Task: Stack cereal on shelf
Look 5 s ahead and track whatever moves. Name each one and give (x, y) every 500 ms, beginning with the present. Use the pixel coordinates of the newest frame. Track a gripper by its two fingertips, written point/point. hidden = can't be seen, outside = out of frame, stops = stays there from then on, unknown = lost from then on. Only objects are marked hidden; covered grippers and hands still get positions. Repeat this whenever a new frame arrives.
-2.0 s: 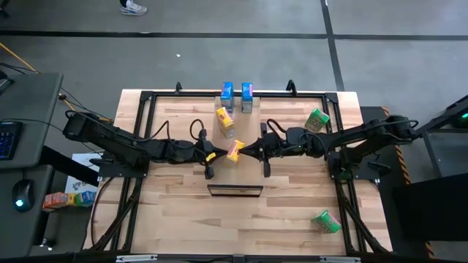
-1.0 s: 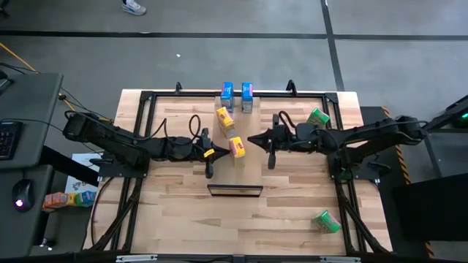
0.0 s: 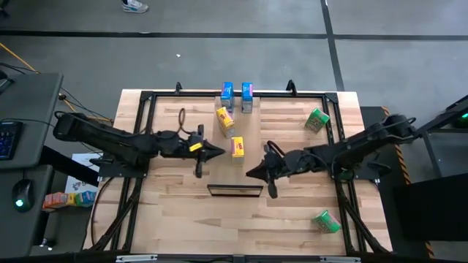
yellow cereal box: (238, 150) (238, 150) (236, 145) (241, 134) (243, 128) stops
robot's left gripper: (225, 152)/(225, 152) (208, 143)/(208, 143) (209, 143)/(209, 143) (209, 144)/(209, 144) (209, 144)/(209, 144) (209, 144)/(209, 144) (213, 127)/(213, 127) (216, 126)/(216, 126) (219, 121)/(219, 121) (222, 120)/(222, 120) (209, 122)/(209, 122)
robot's right gripper: (246, 174)/(246, 174) (236, 168)/(236, 168) (230, 159)/(230, 159) (236, 143)/(236, 143) (235, 139)/(235, 139) (240, 138)/(240, 138) (236, 149)/(236, 149) (237, 158)/(237, 158) (237, 158)/(237, 158) (237, 158)/(237, 158) (241, 151)/(241, 151)

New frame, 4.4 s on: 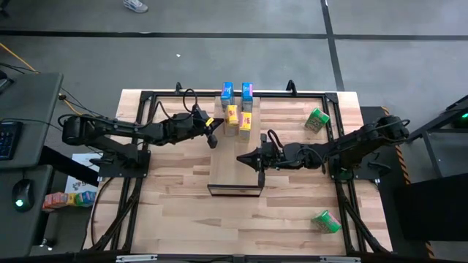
green cereal box: (317, 121) hidden hidden hidden hidden (317, 121) (317, 121) (308, 124) (284, 142) (256, 163) (246, 161)
robot's left gripper: (223, 120)/(223, 120) (212, 120)/(212, 120) (197, 124)/(197, 124) stops
robot's right gripper: (237, 158)/(237, 158) (238, 157)/(238, 157) (274, 117)/(276, 116) (305, 104)/(317, 99) (311, 111)/(323, 106) (314, 119)/(324, 112) (312, 123)/(321, 117) (314, 126)/(319, 123) (293, 138)/(295, 135) (261, 169)/(261, 163) (252, 164)/(252, 157)

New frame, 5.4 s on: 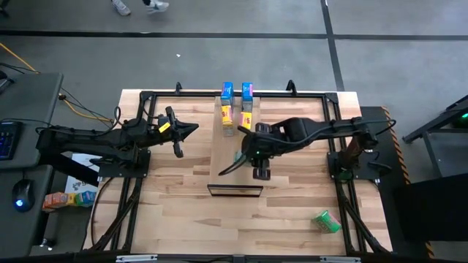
green cereal box: (245, 158) (247, 158) (248, 158) (249, 159) (249, 158) (249, 155) (247, 150) (244, 148) stops
robot's right gripper: (250, 161)/(250, 152) (251, 163)/(251, 151) (265, 155)/(266, 143) (283, 166)/(283, 166) (257, 172)/(257, 172) (256, 160)/(256, 160) (256, 150)/(256, 150) (251, 142)/(251, 142) (255, 140)/(255, 140) (281, 149)/(281, 148) (314, 187)/(324, 180)

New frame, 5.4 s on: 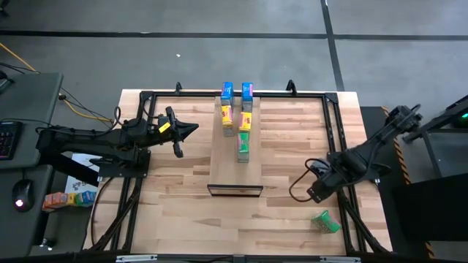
robot's right gripper: (317, 195)/(327, 187) (306, 196)/(314, 188) (301, 196)/(309, 188) (312, 198)/(323, 189) (311, 214)/(319, 201) (327, 218)/(339, 208) (326, 224)/(335, 213) (325, 217)/(334, 207) (326, 225)/(337, 216) stops

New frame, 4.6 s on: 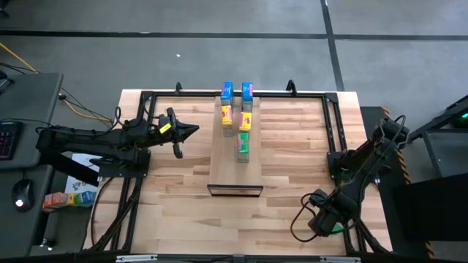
green cereal box: (329, 224) (326, 228) (323, 233) (293, 211) (263, 188) (249, 175) (261, 176) (272, 177) (279, 179) (281, 181) (283, 184)
robot's right gripper: (324, 224)/(335, 215) (327, 224)/(335, 217) (323, 229)/(325, 227) (263, 202)/(263, 198) (251, 171)/(251, 167) (258, 172)/(258, 169) (257, 169)/(258, 166) (251, 168)/(252, 161) (245, 165)/(246, 155) (261, 175)/(262, 165) (293, 168)/(297, 161)

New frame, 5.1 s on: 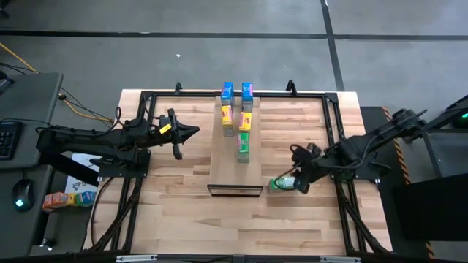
green cereal box: (283, 185) (283, 185) (283, 185) (283, 184) (283, 183) (284, 183) (272, 174) (258, 172) (249, 178) (245, 177) (216, 175)
robot's left gripper: (200, 128)/(200, 128) (200, 128)/(200, 128) (200, 129)/(200, 129) (200, 129)/(200, 129) (200, 129)/(200, 129) (200, 129)/(200, 129) (200, 129)/(200, 129) (199, 152)/(199, 152) (214, 164)/(212, 171) (219, 151)/(219, 163) (200, 156)/(200, 169)
robot's right gripper: (290, 173)/(293, 166) (286, 185)/(288, 177) (287, 189)/(287, 178) (292, 186)/(293, 175) (295, 189)/(294, 179) (295, 187)/(295, 182) (291, 182)/(292, 178) (273, 174)/(272, 171) (262, 182)/(261, 178) (258, 174)/(258, 170) (223, 170)/(224, 166)

